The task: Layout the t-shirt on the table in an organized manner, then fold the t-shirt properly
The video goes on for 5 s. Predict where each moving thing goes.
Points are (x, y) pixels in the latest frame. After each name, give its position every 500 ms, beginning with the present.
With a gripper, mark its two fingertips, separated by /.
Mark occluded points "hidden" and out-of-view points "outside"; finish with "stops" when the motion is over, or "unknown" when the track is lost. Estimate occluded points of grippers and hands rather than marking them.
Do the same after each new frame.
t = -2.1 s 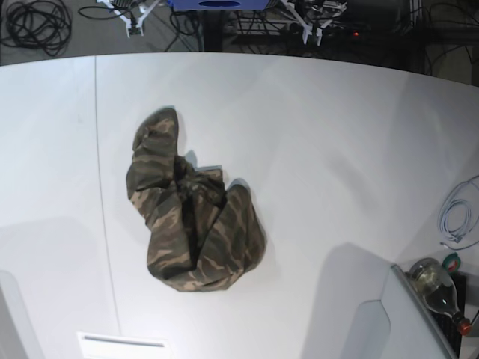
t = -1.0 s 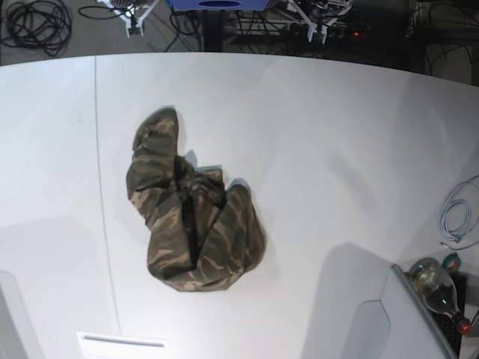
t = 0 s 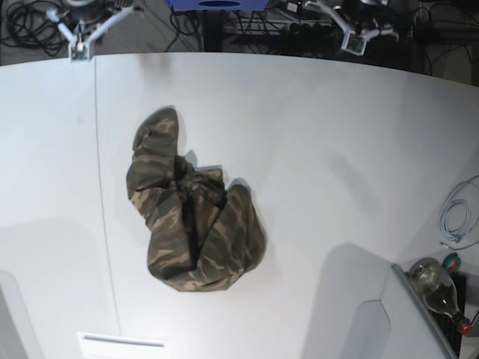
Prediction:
camouflage t-shirt: (192, 214) (192, 214) (192, 214) (194, 215) (194, 215) (191, 216) (192, 217) (192, 217) (190, 216) (189, 221) (188, 250)
robot's left gripper: (340, 53)/(340, 53) (341, 140)/(341, 140) (347, 156)/(335, 153) (258, 180)/(254, 178) (228, 210)/(228, 210) (332, 218)/(331, 218) (315, 210)/(315, 210) (324, 214)/(292, 225) (288, 230)/(257, 242) (264, 234)/(263, 235) (305, 334)/(303, 334)
robot's right gripper: (96, 46)/(96, 46) (164, 165)/(126, 168) (194, 213)/(152, 217) (169, 211)/(167, 211) (151, 210)/(149, 210) (126, 183)/(124, 184) (126, 201)/(124, 202) (127, 190)/(125, 191) (127, 189)/(125, 190) (127, 188)/(125, 189) (97, 263)/(95, 263)

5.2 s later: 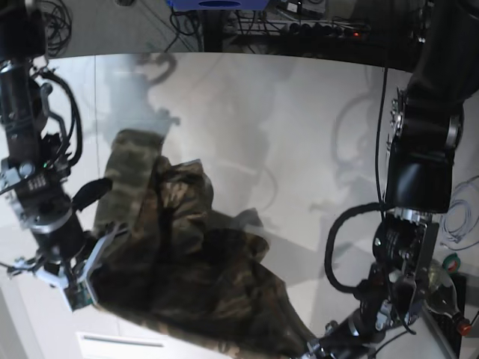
camouflage t-shirt: (187, 262) (219, 265) (228, 262) (258, 245) (260, 246) (260, 224) (261, 223) (257, 225) (242, 236) (227, 248) (221, 249)
robot's left gripper: outside outside (348, 303)/(347, 303) (392, 207)/(391, 208) (389, 209)/(388, 210) (390, 208)/(388, 209) (391, 209)/(390, 209) (391, 218)/(390, 218) (391, 322)/(389, 323) (362, 343)/(361, 344) outside
robot's right gripper: (88, 299)/(86, 299) (46, 341)/(44, 342) (100, 251)/(99, 251) (127, 254)/(97, 247) (176, 257)/(173, 258) (192, 193)/(191, 193) (123, 222)/(94, 213) (128, 213)/(126, 212) (81, 279)/(79, 279) (62, 299)/(60, 299) outside

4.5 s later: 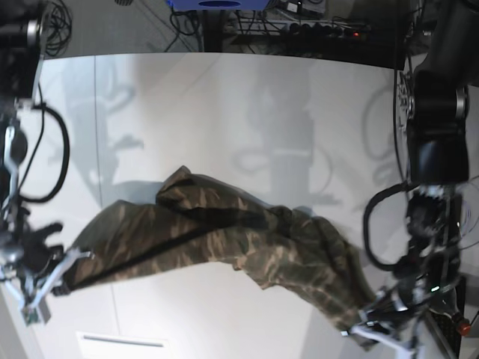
camouflage t-shirt: (227, 248) (221, 249) (216, 249) (212, 249) (212, 249) (211, 247) (207, 239) (203, 231) (200, 225) (200, 221) (202, 215)
robot's left gripper: (362, 343)/(361, 344) outside (355, 331)/(354, 331) (339, 206)/(338, 206) (390, 201)/(348, 210) (338, 273)/(338, 273) (306, 216)/(305, 216) (238, 197)/(238, 197) (341, 267)/(340, 267) (325, 244)/(324, 244) (324, 222)/(324, 222)
robot's right gripper: (62, 299)/(60, 299) outside (7, 297)/(5, 297) (59, 182)/(58, 182) (64, 192)/(33, 193) (118, 187)/(117, 187) (72, 197)/(72, 197) (96, 247)/(95, 247) (163, 157)/(123, 161) (225, 128)/(185, 130) (194, 124)/(192, 124)

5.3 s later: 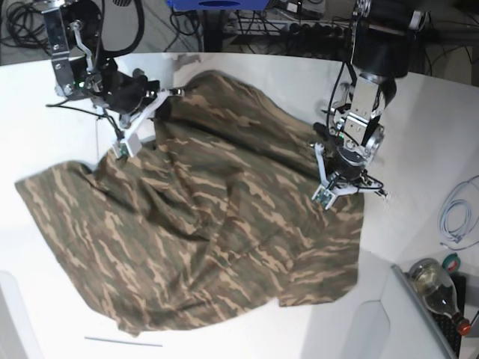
camouflage t-shirt: (204, 211) (195, 200) (196, 199) (200, 201) (198, 198) (211, 195) (232, 193) (231, 194) (231, 195) (229, 196) (222, 194)
robot's left gripper: (337, 193)/(337, 193) (308, 242)/(308, 242) (358, 193)/(358, 193) (318, 194)/(318, 194) (264, 244)/(264, 244) (332, 208)/(332, 208) (332, 185)/(331, 185) (402, 204)/(402, 204) (422, 158)/(422, 158) (412, 172)/(412, 172) (375, 217)/(341, 218)
robot's right gripper: (162, 121)/(160, 121) (143, 108)/(141, 108) (98, 168)/(96, 168) (76, 209)/(74, 209) (95, 167)/(94, 167) (88, 213)/(87, 213) (114, 271)/(110, 271) (102, 176)/(73, 163) (142, 135)/(113, 122) (141, 132)/(140, 132) (121, 135)/(120, 135)

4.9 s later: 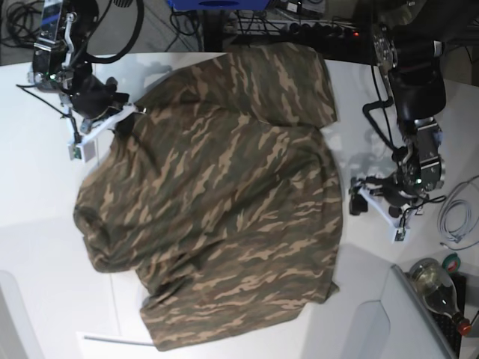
camouflage t-shirt: (223, 194) (218, 194) (225, 190) (232, 187) (239, 183) (259, 181) (259, 181) (235, 186) (231, 187) stops
robot's left gripper: (389, 214)/(354, 212) (338, 229)/(306, 235) (327, 199)/(327, 199) (330, 155)/(329, 155) (400, 144)/(367, 150) (399, 154)/(368, 163) (452, 172)/(452, 172) (447, 138)/(447, 138) (423, 142)/(405, 152) (412, 160)/(401, 170) (398, 168)/(397, 169)
robot's right gripper: (124, 136)/(123, 136) (122, 129)/(121, 129) (97, 153)/(96, 153) (75, 199)/(74, 198) (71, 216)/(43, 206) (116, 159)/(84, 157) (166, 137)/(166, 137) (119, 181)/(118, 181) (116, 185)/(115, 185) (104, 171)/(103, 171) (99, 172)/(98, 172)

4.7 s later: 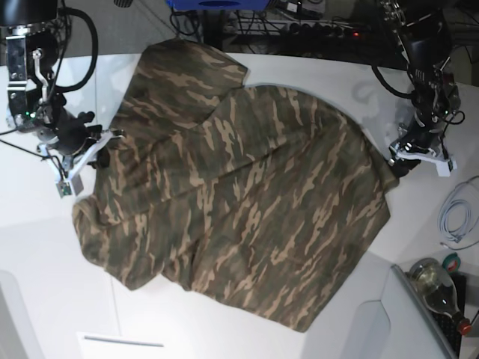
camouflage t-shirt: (231, 187) (232, 187) (233, 188) (234, 187) (235, 186) (230, 197) (202, 253) (175, 309) (153, 339) (157, 270) (164, 228)
robot's left gripper: (410, 163)/(398, 172) (398, 163)/(397, 164) (420, 208)/(419, 209) (417, 178)/(416, 178) (417, 140)/(416, 140) (418, 140)/(417, 140) (412, 180)/(411, 180) outside outside (347, 214)/(346, 214) (344, 169)/(343, 169)
robot's right gripper: (104, 170)/(103, 170) (104, 168)/(103, 168) (106, 178)/(105, 178) (105, 157)/(100, 156) (137, 103)/(105, 98) (165, 101)/(141, 100) (106, 139)/(106, 139) outside outside (35, 178)/(34, 178) (35, 145)/(34, 145)

